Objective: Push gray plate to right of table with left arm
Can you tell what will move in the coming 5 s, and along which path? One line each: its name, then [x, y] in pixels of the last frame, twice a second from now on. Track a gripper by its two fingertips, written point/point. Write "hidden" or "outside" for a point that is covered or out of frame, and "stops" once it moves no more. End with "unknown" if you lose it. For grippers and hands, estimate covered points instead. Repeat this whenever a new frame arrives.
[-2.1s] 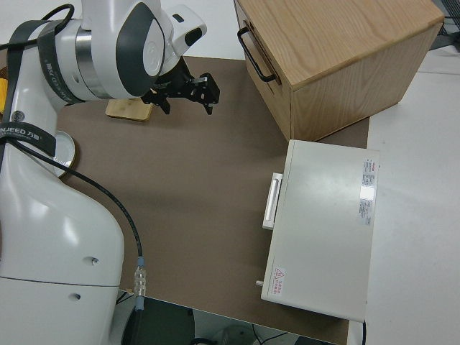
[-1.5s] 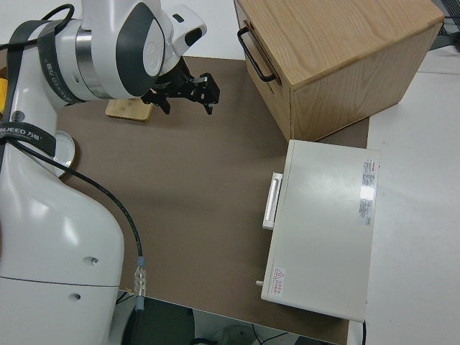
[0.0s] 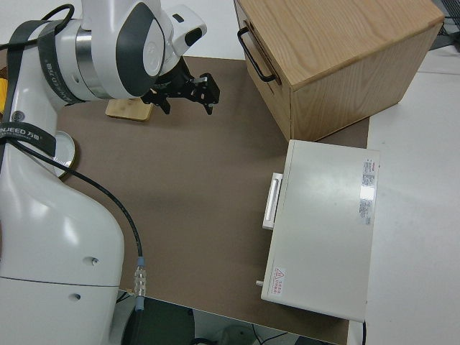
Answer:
gray plate: [50, 156] [50, 156] [50, 156] [50, 156] [50, 156] [50, 156] [50, 156] [50, 156] [50, 157] [59, 160] [72, 166]
left gripper: [37, 140]/[36, 143] [34, 144]/[33, 147] [32, 146]/[31, 149] [31, 148]/[30, 151] [30, 150]/[28, 153] [29, 152]/[28, 155] [30, 153]/[28, 156] [31, 154]/[29, 157] [31, 154]/[30, 157] [41, 159]/[39, 162] [53, 165]/[51, 168]

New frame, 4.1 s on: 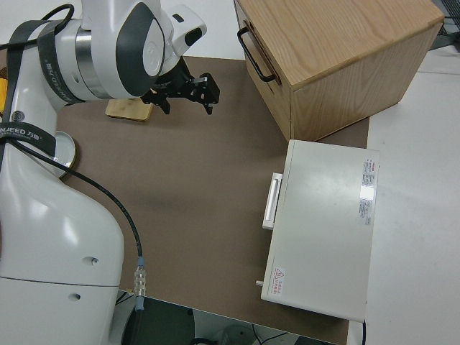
gray plate: [50, 157] [63, 162] [75, 167] [88, 172] [114, 176] [139, 180] [160, 183] [177, 186] stops
left gripper: [32, 155]/[30, 157] [44, 161]/[42, 164] [56, 167]/[55, 170] [69, 173]/[68, 176] [94, 177]/[92, 180] [118, 181]/[116, 184] [137, 185]/[136, 188] [154, 188]/[153, 191] [156, 185]/[156, 188] [159, 182]/[158, 185] [155, 177]/[154, 180]

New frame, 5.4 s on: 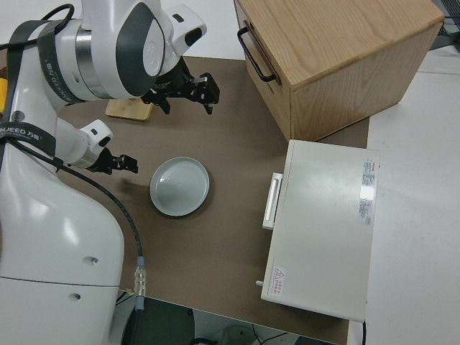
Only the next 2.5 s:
left gripper: [137, 170]/[137, 173] [96, 160]/[95, 162] [56, 149]/[54, 152] [43, 141]/[41, 144] [40, 138]/[38, 141] [40, 137]/[38, 140]

